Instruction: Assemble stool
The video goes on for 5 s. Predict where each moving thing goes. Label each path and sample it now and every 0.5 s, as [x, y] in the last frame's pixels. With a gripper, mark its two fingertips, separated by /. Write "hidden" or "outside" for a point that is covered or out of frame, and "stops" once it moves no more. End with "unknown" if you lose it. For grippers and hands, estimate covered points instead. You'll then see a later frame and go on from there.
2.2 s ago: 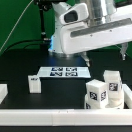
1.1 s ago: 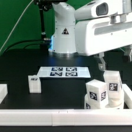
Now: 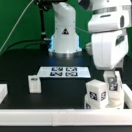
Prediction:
white stool leg: [113, 87] [113, 87] [113, 87] [114, 85] [114, 85] [114, 86] [115, 85] [115, 85] [116, 85] [117, 86] [121, 87]
white stool leg: [97, 95] [97, 95] [97, 95] [99, 95] [99, 95] [99, 95] [99, 95] [100, 95] [100, 95] [100, 95] [101, 95]
round white stool seat: [104, 103] [104, 103] [104, 103] [105, 102] [105, 102] [105, 102] [105, 102] [105, 102] [105, 102] [107, 103] [110, 103]
gripper: [113, 82]/[118, 75] [115, 84]/[121, 75] [119, 85]/[124, 75] [120, 83]/[123, 78] [120, 83]/[123, 78] [116, 87]/[122, 76] [116, 88]/[122, 78] [117, 85]/[120, 80] [117, 85]/[120, 80] [117, 87]/[125, 82] [119, 88]/[131, 84]

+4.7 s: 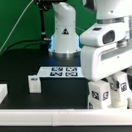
white stool leg: [119, 87] [122, 88] [122, 88] [122, 89] [124, 90] [126, 90] stops
white stool leg: [100, 95] [101, 94] [100, 93] [99, 93] [99, 93] [99, 93] stops
round white stool seat: [108, 103] [111, 103] stops
gripper: [117, 88]/[127, 83] [117, 88]/[131, 85] [116, 88]/[131, 87] [116, 88]/[128, 89] [118, 87]/[127, 90] [128, 87]/[129, 91] [127, 85]/[131, 92] [126, 77]/outside [123, 75]/outside [121, 77]/outside [124, 80]/outside

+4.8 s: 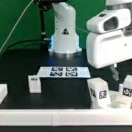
white stool leg: [127, 91] [126, 91] [126, 90] [125, 90] [125, 91] [125, 92] [120, 92] [119, 92] [122, 92] [123, 93] [118, 91]
white stool leg: [99, 93] [101, 93] [102, 93] [103, 94] [101, 93] [99, 93] [98, 92] [98, 92] [99, 91] [100, 91] [96, 92]
gripper: [120, 78]/outside [125, 81]/outside [125, 90]/outside [126, 88]/outside [122, 88]/outside [117, 88]/[131, 87] [114, 86]/[128, 88] [116, 86]/[126, 89] [123, 86]/[124, 91] [126, 85]/[123, 91] [129, 84]/[125, 92]

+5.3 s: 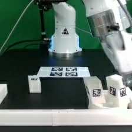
white stool leg: [117, 91] [117, 92] [117, 92] [117, 92] [118, 92] [119, 92] [120, 92] [121, 93] [123, 93] [123, 93] [124, 94]
white stool leg: [95, 91] [95, 92] [95, 92] [95, 92] [95, 92] [95, 92] [95, 92] [96, 91] [97, 91] stops
round white stool seat: [108, 102] [108, 103] [108, 103] [108, 103] [108, 103] [109, 103] [109, 103] [110, 103] [111, 103] stops
gripper: [121, 76]/[128, 85] [117, 75]/outside [115, 73]/outside [111, 76]/outside [107, 83]/[127, 75] [113, 93]/[131, 85] [118, 93]/[129, 89] [117, 93]/[130, 91] [116, 93]/[130, 93] [116, 91]/[129, 94] [119, 90]/[128, 95]

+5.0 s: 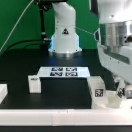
gripper: [119, 90]/[128, 95] [123, 90]/[122, 95] [127, 90]/[122, 95] [129, 90]/[122, 94] [129, 86]/[122, 93] [124, 81]/[131, 87] [118, 80]/outside [114, 83]/outside [119, 83]/outside [119, 88]/outside [123, 95]/outside

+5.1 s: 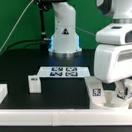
white stool leg: [123, 94] [120, 94] [113, 95] [105, 96] [98, 94] [98, 93] stops
white stool leg: [95, 91] [94, 87] [97, 85] [100, 84] [108, 84] stops
gripper: [124, 94]/outside [119, 94]/[131, 92] [105, 96]/[121, 97] [99, 95]/[113, 97] [91, 90]/[99, 95] [90, 88]/[95, 93] [84, 69]/[95, 75] [79, 65]/[90, 70] [60, 63]/[74, 67] [39, 66]/[58, 69] [24, 72]/[47, 73]

